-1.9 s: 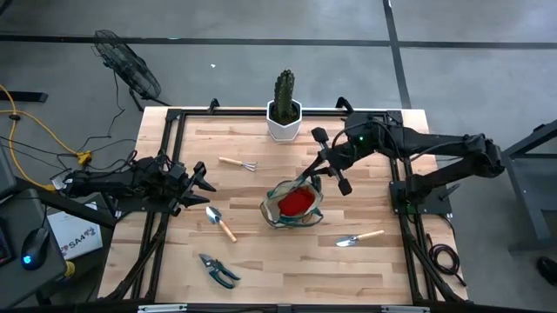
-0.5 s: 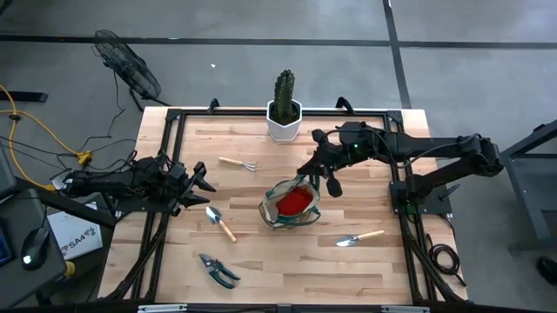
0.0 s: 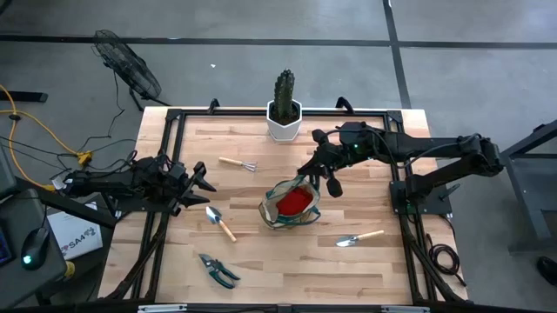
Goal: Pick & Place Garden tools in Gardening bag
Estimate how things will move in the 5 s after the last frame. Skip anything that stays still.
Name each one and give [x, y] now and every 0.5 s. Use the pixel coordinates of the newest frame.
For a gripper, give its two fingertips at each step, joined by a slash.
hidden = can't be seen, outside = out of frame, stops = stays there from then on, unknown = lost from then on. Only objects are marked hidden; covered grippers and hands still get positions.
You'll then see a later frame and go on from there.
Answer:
robot's left gripper: [216, 191]/[211, 201] [221, 177]/[219, 185] [226, 180]/[224, 188] [228, 185]/[225, 193] [227, 186]/[225, 194] [227, 186]/[225, 194] [227, 188]/[224, 196] stops
robot's right gripper: [299, 173]/[299, 173] [299, 172]/[299, 172] [289, 179]/[289, 179] [291, 178]/[291, 178] [291, 178]/[291, 178] [291, 180]/[291, 176] [291, 182]/[291, 173] [302, 175]/[303, 166] [323, 181]/[325, 173] [330, 193]/[332, 186] [336, 207]/[339, 200]

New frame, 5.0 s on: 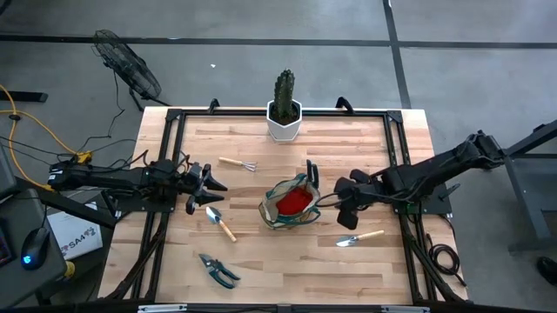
robot's left gripper: [227, 191]/[224, 199] [227, 191]/[224, 199] [227, 191]/[224, 200] [227, 192]/[224, 200] [227, 191]/[224, 199] [227, 188]/[225, 196] [229, 189]/[227, 198] [236, 198]/[232, 206] [240, 206]/[236, 216] [251, 213]/[247, 223] [256, 224]/[250, 233]
robot's right gripper: [336, 207]/[339, 200] [348, 215]/[351, 209] [363, 225]/[366, 218] [368, 235]/[370, 227] [352, 228]/[355, 221] [332, 197]/[337, 192] [327, 192]/[330, 190] [327, 192]/[327, 192] [326, 190]/[326, 190] [323, 189]/[323, 189] [319, 183]/[319, 183]

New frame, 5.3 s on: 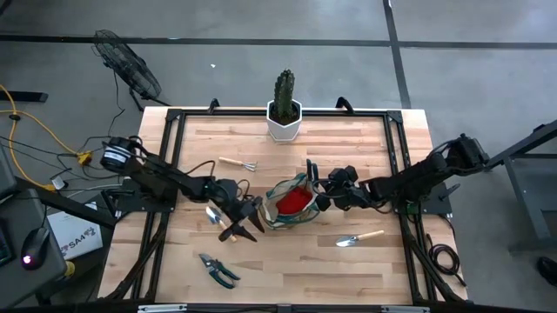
robot's left gripper: [264, 234]/[257, 242] [265, 233]/[258, 241] [267, 229]/[261, 238] [270, 213]/[267, 222] [270, 210]/[267, 219] [263, 208]/[260, 217] [253, 197]/[252, 206] [244, 187]/[243, 197] [241, 186]/[240, 196] [226, 172]/[227, 182] [218, 173]/[218, 183]
robot's right gripper: [319, 181]/[319, 181] [317, 189]/[317, 189] [317, 198]/[317, 198] [318, 207]/[318, 207] [320, 213]/[320, 213] [323, 215]/[323, 215] [330, 215]/[330, 215] [338, 201]/[339, 201] [336, 202]/[341, 192] [331, 194]/[337, 183] [326, 193]/[331, 182]

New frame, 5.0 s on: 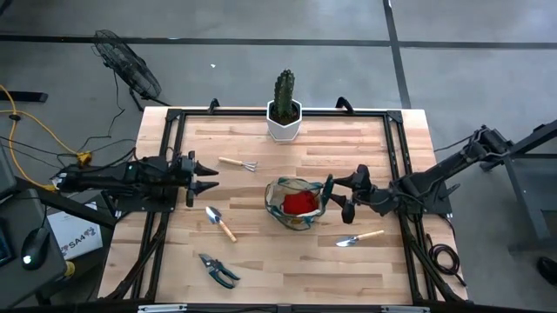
robot's right gripper: [326, 193]/[331, 182] [325, 190]/[327, 183] [324, 190]/[325, 187] [323, 189]/[324, 186] [322, 194]/[323, 192] [325, 192]/[326, 190] [331, 187]/[332, 185] [328, 192]/[329, 190] [323, 195]/[323, 193] [320, 188]/[321, 186] [319, 194]/[319, 192]

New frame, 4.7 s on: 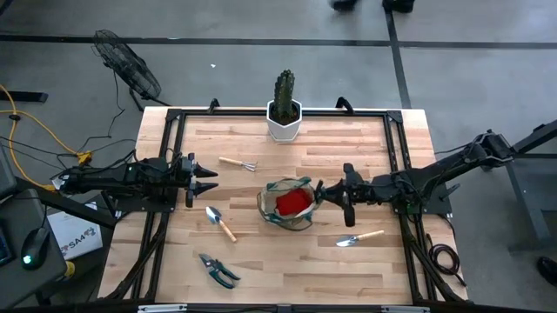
robot's right gripper: [320, 196]/[320, 193] [318, 196]/[318, 193] [314, 197]/[314, 195] [312, 195]/[312, 192] [312, 195]/[312, 193] [312, 195]/[312, 192] [312, 195]/[312, 191] [311, 196]/[312, 189] [311, 197]/[311, 187] [305, 194]/[305, 190] [302, 190]/[303, 188]

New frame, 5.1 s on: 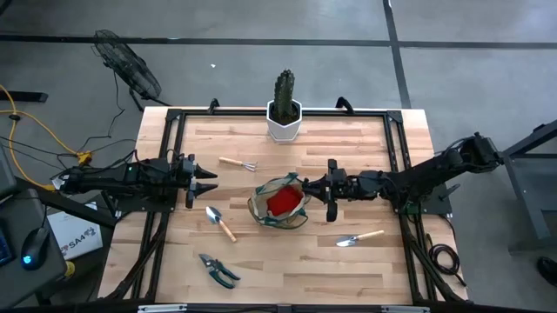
gardening bag with teal trim: [279, 201] [279, 201] [278, 202] [280, 201] [284, 198] [288, 196] stops
robot's right gripper: [302, 189]/[302, 187] [302, 193]/[302, 191] [303, 198]/[303, 196] [305, 193]/[305, 191] [310, 192]/[310, 190] [312, 191]/[312, 189] [317, 185]/[317, 184] [313, 184]/[314, 183] [310, 179]/[312, 175] [320, 170]/[323, 165] [329, 169]/[331, 165]

